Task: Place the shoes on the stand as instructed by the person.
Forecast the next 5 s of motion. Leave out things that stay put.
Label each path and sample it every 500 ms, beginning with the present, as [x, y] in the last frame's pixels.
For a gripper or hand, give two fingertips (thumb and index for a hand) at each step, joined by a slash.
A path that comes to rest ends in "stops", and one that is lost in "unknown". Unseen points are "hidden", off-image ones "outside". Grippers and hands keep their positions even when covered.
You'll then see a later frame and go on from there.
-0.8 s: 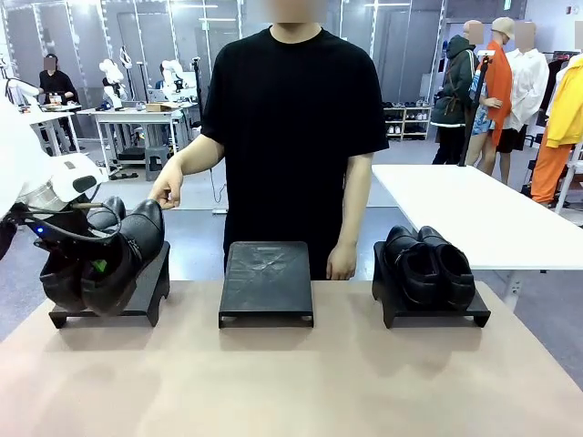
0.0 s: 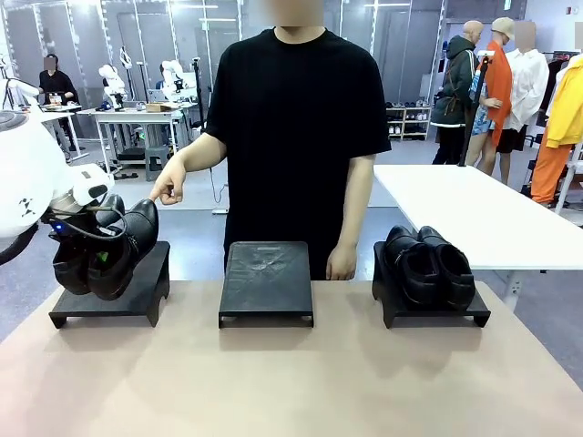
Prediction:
black leather shoe: [87, 246] [89, 250] [91, 255] [91, 260] stops
black leather shoe: [123, 249] [123, 254] [123, 259] [124, 263] stops
human hand on the left: [169, 197]/[147, 203] [168, 196]/[140, 208] [166, 196]/[137, 209] [163, 199]/[135, 213] [178, 208]/[158, 222] [219, 227]/[215, 238] [223, 262]/[220, 270] [216, 271]/[210, 280] [222, 274]/[216, 280] stops
robot's left gripper: [103, 256]/[99, 256] [104, 260]/[101, 260] [105, 264]/[101, 263] [110, 267]/[97, 266] [118, 261]/[88, 259] [122, 256]/[84, 254] [121, 256]/[84, 255] [121, 256]/[84, 255] [120, 254]/[83, 253] [79, 217]/[37, 226] outside

